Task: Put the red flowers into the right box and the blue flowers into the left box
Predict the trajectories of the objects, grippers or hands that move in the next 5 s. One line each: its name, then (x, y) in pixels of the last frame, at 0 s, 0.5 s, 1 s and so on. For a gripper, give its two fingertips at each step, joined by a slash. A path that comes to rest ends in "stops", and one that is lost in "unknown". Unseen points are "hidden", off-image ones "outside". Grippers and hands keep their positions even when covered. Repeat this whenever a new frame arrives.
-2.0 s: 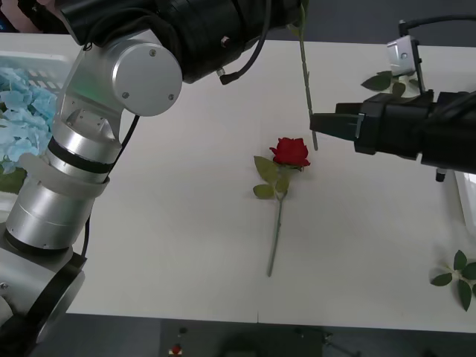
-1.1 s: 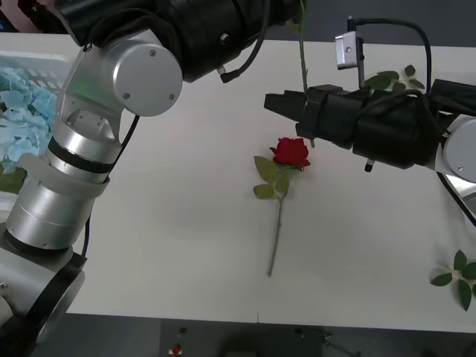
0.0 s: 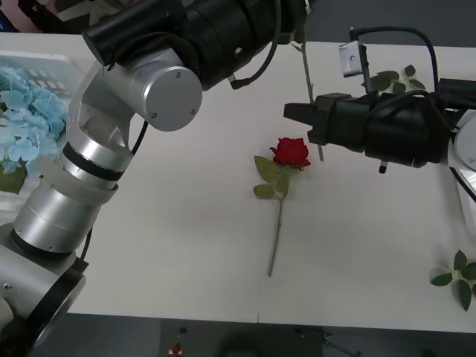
red rose: (306, 67) (396, 83) hidden hidden hidden hidden hidden hidden hidden hidden hidden
red rose: (281, 201) (281, 201) (281, 201) (281, 201) (281, 201) (280, 201) (277, 186) (273, 161) (293, 70) (312, 18) (324, 21)
left gripper: outside (305, 51)/(293, 51) (300, 159)/(279, 152) (295, 205)/(270, 194) (294, 210)/(270, 200) (287, 208)/(274, 204) (277, 193)/(272, 191) (269, 170)/(263, 167) outside outside (335, 0)/(331, 0)
right gripper: (284, 111)/(287, 109) (399, 140)/(402, 138) outside outside outside (408, 161)/(411, 159) (408, 155)/(411, 146) (408, 146)/(411, 125) (392, 151)/(387, 129) (357, 139)/(352, 119) (307, 101)/(312, 87)

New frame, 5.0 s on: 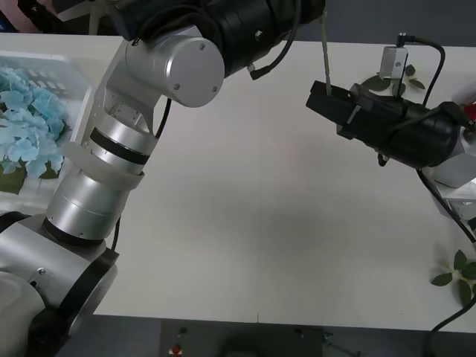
red rose: (324, 21) (327, 16) (316, 15) (321, 15) (323, 12) (333, 13) (372, 54) (470, 95) hidden hidden hidden
left gripper: (335, 0)/(331, 0) (338, 0)/(334, 0) (327, 0)/(324, 0) (332, 0)/(329, 0) (337, 5)/(328, 4) (338, 31)/(311, 29) (282, 61)/(260, 60) (222, 157)/(187, 132) (229, 173)/(197, 137) (232, 178)/(202, 138) (233, 178)/(202, 138)
right gripper: (307, 101)/(312, 87) (296, 85)/(304, 71) (290, 82)/(296, 74) (289, 77)/(293, 73) (291, 73)/(294, 68) (311, 69)/(314, 65) (386, 111)/(389, 108) outside outside outside outside

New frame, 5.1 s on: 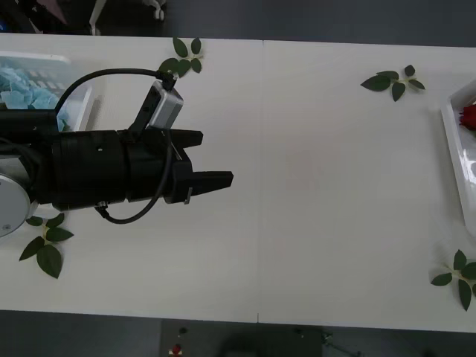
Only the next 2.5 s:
right gripper: outside (434, 142)/(424, 120) (389, 164)/(376, 132) (317, 203)/(305, 156) (291, 207)/(283, 156) (290, 205)/(283, 154)

